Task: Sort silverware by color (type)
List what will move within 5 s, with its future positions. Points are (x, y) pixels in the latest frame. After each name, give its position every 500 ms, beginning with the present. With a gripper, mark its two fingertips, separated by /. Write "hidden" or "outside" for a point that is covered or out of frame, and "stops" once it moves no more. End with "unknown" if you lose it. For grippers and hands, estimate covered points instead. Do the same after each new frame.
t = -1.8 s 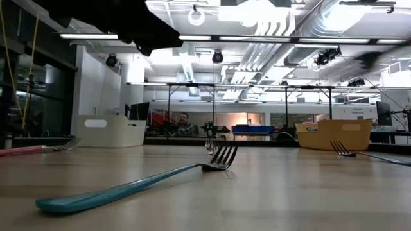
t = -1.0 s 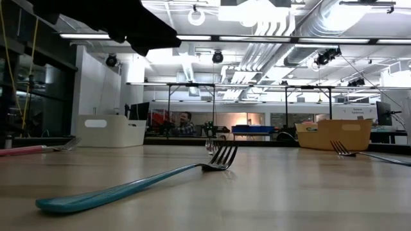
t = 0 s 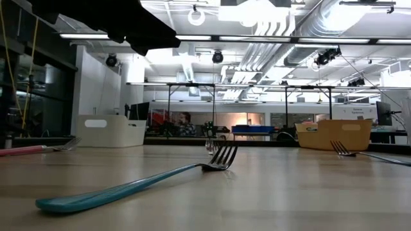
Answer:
teal-handled fork: (374, 156) (374, 156) (374, 156) (374, 156) (374, 156) (374, 156) (374, 156) (374, 156) (377, 156) (383, 156) (390, 157)
robot's left gripper: (179, 43)/(175, 36) (192, 42)/(189, 36) (198, 46)/(198, 45) (170, 75)/(170, 75) (170, 104)/(170, 104) stops
robot's right gripper: outside (376, 81)/(376, 81) (239, 93)/(239, 93) (231, 122)/(231, 122) (211, 100)/(211, 100) (216, 107)/(216, 107) (220, 101)/(219, 102) (288, 140)/(292, 138) (355, 154)/(362, 151) (357, 159)/(360, 158) (355, 139)/(361, 139)

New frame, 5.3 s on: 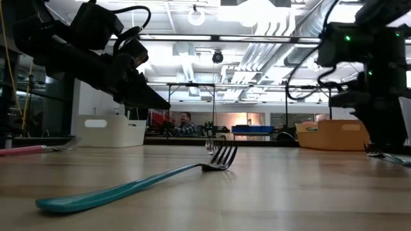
teal-handled fork: (391, 157) (375, 154) (307, 118) (255, 72) (225, 46) (210, 41) (197, 49) (151, 79) (118, 109) hidden hidden
robot's left gripper: (169, 107)/(169, 107) (170, 107)/(170, 107) (172, 103)/(172, 103) (193, 65)/(194, 58) (218, 53)/(223, 44) (220, 43)/(222, 39) (209, 57)/(209, 57) (138, 97)/(138, 97) (117, 120)/(117, 120) (112, 131)/(113, 131) (119, 110)/(122, 109)
robot's right gripper: (382, 151)/(395, 152) (367, 158)/(368, 158) (278, 112)/(278, 113) (246, 49)/(246, 49) (216, 27)/(216, 28) (204, 22)/(204, 22) (209, 34)/(214, 37) (221, 58)/(223, 59) (222, 65)/(222, 65) (223, 69)/(223, 69) (224, 72)/(224, 72)

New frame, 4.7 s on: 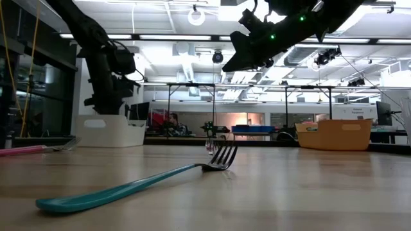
pink-handled fork: (209, 147) (209, 147) (209, 147) (209, 147) (209, 147) (209, 147) (209, 147) (209, 147) (211, 147) (220, 146) (237, 121)
robot's left gripper: (113, 126)/(115, 126) (131, 97)/(133, 96) (130, 125)/(130, 125) (126, 134)/(126, 134) (132, 118)/(132, 118) (143, 87)/(143, 87) stops
robot's right gripper: (223, 70)/(223, 70) (224, 73)/(225, 73) (224, 73)/(224, 73) (225, 74)/(225, 74) (227, 78)/(227, 78) (225, 81)/(229, 84) (217, 108)/(226, 112) (207, 132)/(216, 134) (211, 146)/(221, 147) (221, 147)/(224, 147) (233, 130)/(235, 131)

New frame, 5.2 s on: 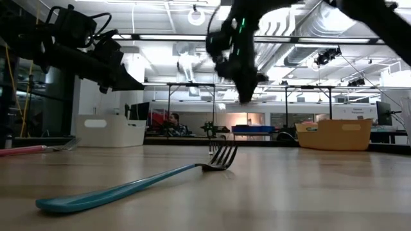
pink-handled fork: (246, 105) (295, 46) (377, 54) hidden hidden hidden hidden hidden hidden hidden hidden
white-handled fork: (211, 150) (211, 150) (211, 150) (211, 150) (211, 150) (211, 150) (211, 150) (211, 150) (212, 150) (214, 150) (220, 150)
robot's right gripper: (245, 105)/(247, 105) (286, 51)/(288, 52) outside outside outside outside (346, 49)/(348, 52) (227, 103)/(232, 106) (215, 143)/(227, 147) (215, 150)/(226, 153) (227, 147)/(237, 148)

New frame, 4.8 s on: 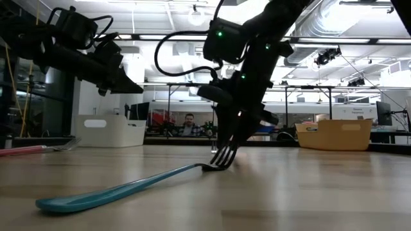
white-handled fork: (215, 150) (227, 151) (240, 152) (247, 153) (248, 153) (248, 153) (248, 151) (249, 149) (255, 149) (257, 150) (276, 129)
robot's right gripper: (224, 151)/(234, 153) (226, 145)/(237, 147) (231, 154)/(236, 154) (236, 141)/(236, 141) (234, 142)/(241, 143) (232, 152)/(239, 153) (235, 155)/(236, 155) (234, 138)/(234, 138) (240, 133)/(243, 133) (240, 151)/(245, 150) (250, 138)/(250, 138)

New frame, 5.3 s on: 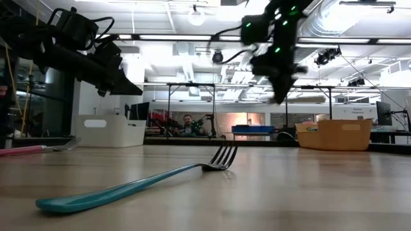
white-handled fork: (295, 100) (333, 116) (333, 126) hidden hidden hidden hidden hidden hidden hidden hidden
robot's left gripper: (142, 93)/(142, 93) (142, 93)/(142, 92) (143, 92)/(143, 92) (143, 92)/(143, 92) (146, 89)/(146, 89) (139, 95)/(139, 95) (93, 105)/(93, 104) (48, 135)/(51, 136) (52, 147)/(55, 148) (58, 143)/(62, 143) (52, 152)/(55, 152)
robot's right gripper: (278, 106)/(278, 106) (317, 117)/(317, 117) (321, 129)/(321, 129) (318, 127)/(323, 125) (286, 102)/(287, 102) (248, 75)/(248, 75) (243, 62)/(243, 62) stops

